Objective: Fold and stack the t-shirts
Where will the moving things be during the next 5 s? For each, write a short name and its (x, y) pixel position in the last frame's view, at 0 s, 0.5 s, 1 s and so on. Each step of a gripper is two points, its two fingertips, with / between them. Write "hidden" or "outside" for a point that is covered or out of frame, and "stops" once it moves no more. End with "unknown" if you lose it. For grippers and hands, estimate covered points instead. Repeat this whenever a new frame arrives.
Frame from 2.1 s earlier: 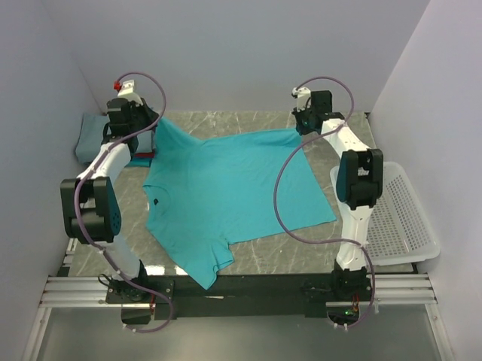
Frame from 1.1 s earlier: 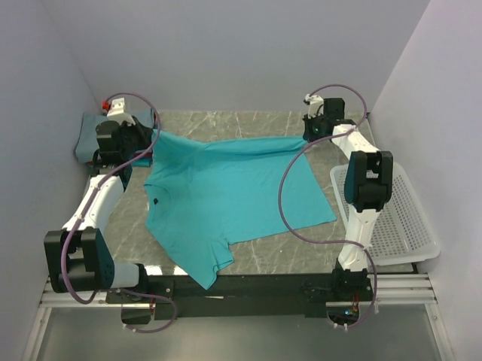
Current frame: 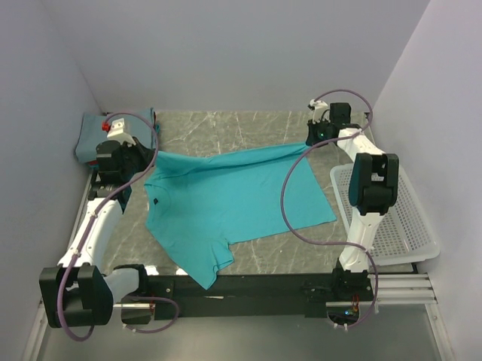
robot's left gripper: (154, 151)/(154, 151) (159, 161)/(159, 161) (162, 173)/(162, 173) (165, 184)/(165, 184) (168, 189)/(168, 189) (171, 196)/(171, 196) (178, 218)/(186, 211) (182, 192)/(192, 189) (187, 194)/(197, 192) (195, 196)/(199, 196) (212, 207)/(216, 207)
robot's right gripper: (307, 143)/(307, 143) (307, 146)/(307, 146) (308, 150)/(308, 150) (311, 157)/(311, 157) (312, 156)/(318, 153) (308, 159)/(314, 155) (307, 158)/(313, 154) (295, 160)/(301, 156) (293, 166)/(298, 162) stops

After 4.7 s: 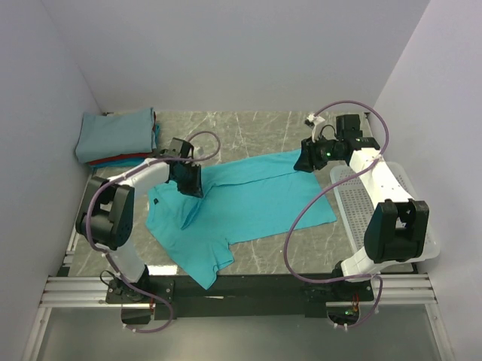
robot's left gripper: (201, 196)/(203, 196) (216, 212)/(224, 213) (160, 178)/(169, 174) (148, 185)/(152, 182) (151, 182)/(154, 179) (151, 177)/(154, 173) (147, 171)/(150, 168) (152, 181)/(156, 178) (152, 178)/(156, 175) (154, 177)/(154, 177) (152, 176)/(152, 176)
robot's right gripper: (294, 167)/(300, 164) (296, 167)/(301, 163) (298, 157)/(305, 155) (298, 154)/(304, 152) (297, 155)/(304, 153) (297, 155)/(304, 153) (297, 155)/(304, 153) (297, 156)/(304, 154) (301, 156)/(307, 155) stops

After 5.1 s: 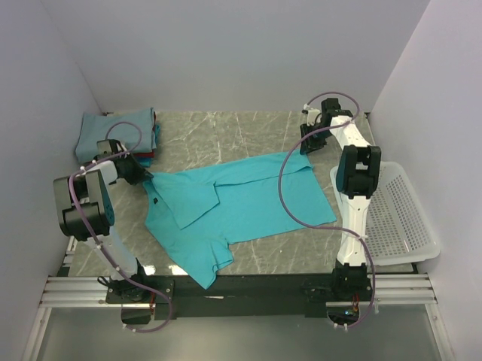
turquoise t-shirt: (230, 204) (230, 203) (231, 193) (232, 191) stops
robot's left gripper: (152, 176)/(152, 176) (148, 175)/(148, 175) (144, 172)/(144, 172) (132, 162)/(139, 154) (164, 148)/(178, 143) (213, 243)/(224, 249) (205, 268)/(214, 273) (210, 266)/(218, 271) (213, 267)/(213, 267) (209, 262)/(209, 262) (197, 241)/(197, 241)
robot's right gripper: (301, 153)/(305, 153) (302, 150)/(302, 150) (300, 130)/(300, 130) (292, 120)/(302, 119) (292, 155)/(301, 140) (294, 193)/(300, 175) (298, 191)/(305, 176) (299, 193)/(305, 179) (299, 195)/(305, 181) (302, 198)/(308, 184) (305, 198)/(311, 183)

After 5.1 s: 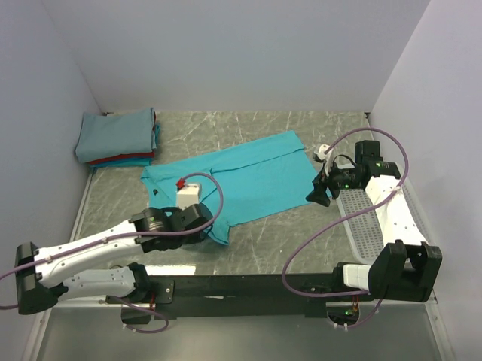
turquoise t-shirt: (233, 188) (233, 187) (233, 184) (233, 184) (233, 184) (232, 183) (232, 179) (230, 174) stops
robot's left gripper: (196, 231)/(196, 231) (198, 217)/(198, 217) (193, 209)/(193, 209) (193, 208)/(193, 208) (192, 208)/(192, 208) (191, 208)/(191, 208) (186, 198)/(186, 198) (175, 174)/(175, 174) (172, 161)/(172, 161) (172, 158)/(172, 158) (177, 150)/(177, 150)
robot's right gripper: (306, 198)/(312, 183) (315, 204)/(316, 187) (320, 202)/(318, 189) (327, 202)/(325, 190) (328, 198)/(327, 193) (324, 193)/(324, 193) (321, 179)/(321, 179) (316, 161)/(316, 161) (310, 156)/(310, 156) (311, 156)/(311, 155) (301, 140)/(307, 132)

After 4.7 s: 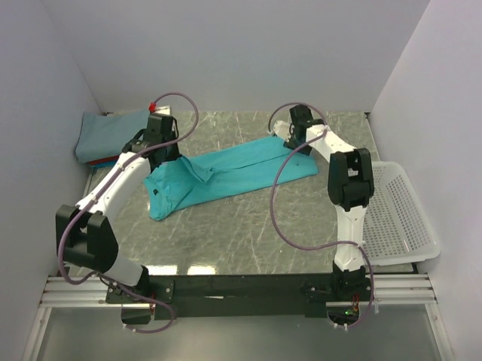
turquoise t-shirt: (227, 174) (227, 172) (227, 172) (227, 173) (227, 173) (227, 173) (227, 173) (226, 174) (223, 175) (220, 176) (227, 197)
robot's left gripper: (174, 154)/(174, 154) (180, 146)/(180, 146) (180, 149)/(180, 149) (161, 141)/(180, 139) (153, 195)/(167, 183) (156, 217)/(164, 203) (148, 217)/(152, 208) (146, 209)/(146, 209) (136, 209)/(136, 209) stops
robot's right gripper: (307, 152)/(310, 145) (296, 139)/(303, 131) (290, 147)/(298, 139) (282, 164)/(287, 154) (277, 192)/(277, 176) (279, 188)/(279, 172) (279, 190)/(279, 175) (280, 192)/(280, 176) (282, 193)/(281, 178) (274, 184)/(273, 177) (285, 211)/(285, 211)

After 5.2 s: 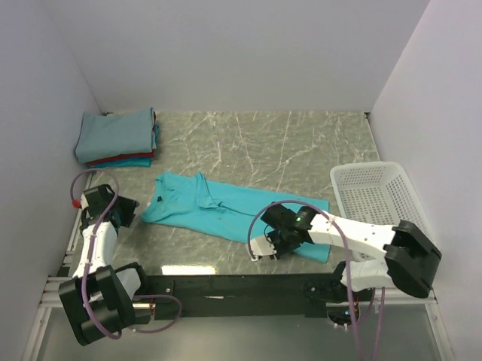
turquoise t-shirt: (235, 215) (235, 215) (235, 215) (239, 212) (251, 197) (265, 177) (266, 177) (265, 177) (257, 189) (248, 196) (243, 197)
robot's left gripper: (134, 214)/(137, 204) (130, 186)/(145, 171) (139, 183)/(156, 173) (138, 182)/(155, 172) (145, 184)/(160, 174) (186, 167)/(196, 159) (195, 157)/(204, 150) (200, 147)/(204, 143) (199, 140)/(201, 138) (188, 140)/(193, 136) (169, 121)/(184, 115)
robot's right gripper: (285, 246)/(283, 241) (237, 182)/(240, 174) (223, 186)/(229, 183) (223, 187)/(223, 187) (267, 131)/(275, 130) (262, 185)/(269, 176) (269, 223)/(274, 214) (270, 225)/(272, 221) (256, 242)/(256, 242) (219, 250)/(220, 241) (258, 162)/(273, 150)

